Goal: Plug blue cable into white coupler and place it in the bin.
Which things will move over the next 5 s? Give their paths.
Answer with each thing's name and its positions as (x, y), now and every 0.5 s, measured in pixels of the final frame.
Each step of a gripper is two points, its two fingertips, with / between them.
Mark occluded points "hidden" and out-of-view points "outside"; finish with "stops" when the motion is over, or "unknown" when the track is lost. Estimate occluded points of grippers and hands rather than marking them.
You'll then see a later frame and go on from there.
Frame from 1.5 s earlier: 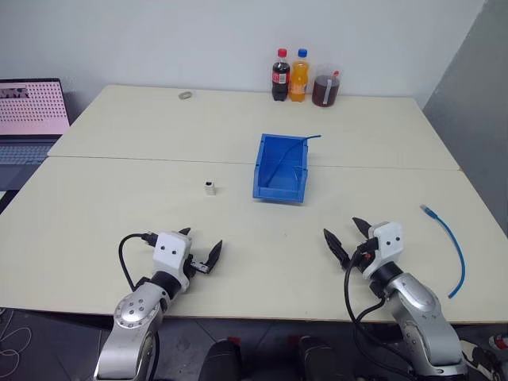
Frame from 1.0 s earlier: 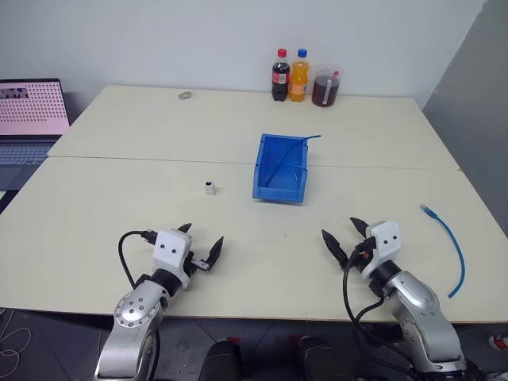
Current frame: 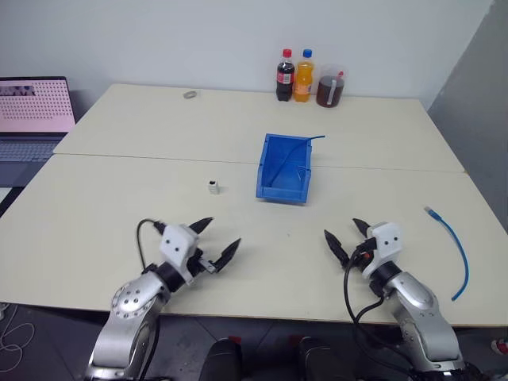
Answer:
blue network cable: (460, 248) (460, 247) (460, 247) (461, 247) (418, 248) (323, 242) (316, 244) (316, 244) (317, 245) (319, 248) (329, 242)
left gripper: (214, 217)/(241, 238) (245, 223)/(265, 251) (276, 229)/(289, 264) (299, 237)/(306, 276) (261, 253)/(267, 290) (217, 253)/(229, 283) (217, 243)/(230, 271) (242, 227)/(254, 255) (260, 229)/(267, 251) (268, 243)/(269, 250) (274, 240)/(274, 246)
right gripper: (325, 229)/(352, 218) (367, 229)/(385, 221) (409, 229)/(418, 224) (444, 229)/(445, 226) (387, 231)/(388, 227) (291, 233)/(292, 229) (284, 246)/(284, 225) (291, 261)/(296, 228) (293, 268)/(304, 234) (291, 265)/(305, 232) (286, 264)/(304, 234)

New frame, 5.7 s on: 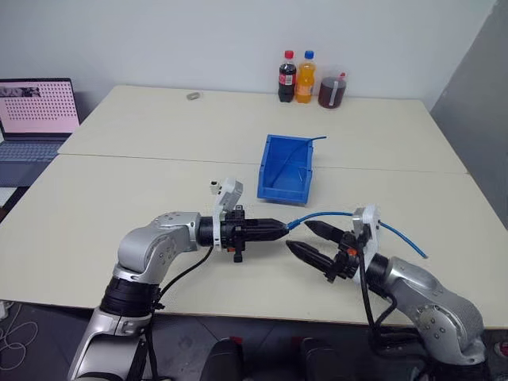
blue network cable: (356, 220) (360, 221) (362, 219) (361, 220) (361, 218) (361, 214) (359, 215) (359, 215) (351, 216) (344, 218) (333, 217)
white coupler: (215, 187) (215, 187) (215, 187) (217, 187) (217, 187) (217, 187) (216, 187) hidden hidden (271, 244) (270, 245)
left gripper: (288, 227)/(289, 231) (288, 228)/(288, 232) (281, 227)/(284, 233) (251, 217)/(265, 233) (219, 205)/(243, 220) (202, 192)/(231, 199) (211, 185)/(235, 192) (217, 185)/(230, 188) (241, 208)/(251, 217) (265, 231)/(272, 246) (274, 241)/(280, 257)
right gripper: (286, 241)/(304, 222) (284, 229)/(293, 216) (284, 224)/(286, 218) (285, 226)/(288, 220) (287, 224)/(290, 218) (288, 219)/(291, 213) (287, 220)/(289, 214) (287, 221)/(289, 215) (281, 227)/(283, 221) (275, 234)/(278, 227) (269, 237)/(271, 230)

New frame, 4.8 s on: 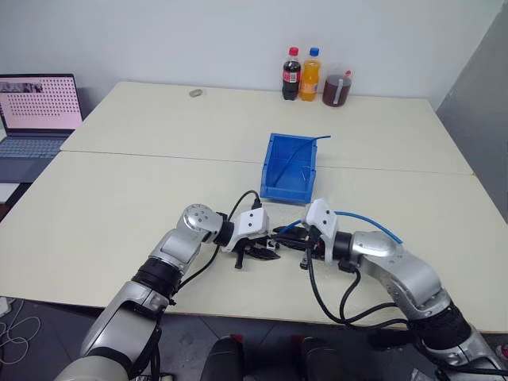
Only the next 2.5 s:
blue network cable: (336, 217) (328, 216) (321, 214) (318, 215) (325, 214) (332, 210)
left gripper: (275, 240)/(280, 257) (274, 241)/(280, 258) (273, 241)/(279, 259) (273, 241)/(279, 261) (262, 228)/(270, 257) (248, 214)/(256, 246)
right gripper: (271, 237)/(273, 229) (265, 239)/(268, 231) (260, 240)/(262, 233) (258, 242)/(260, 235) (264, 238)/(266, 231) (270, 234)/(271, 226)

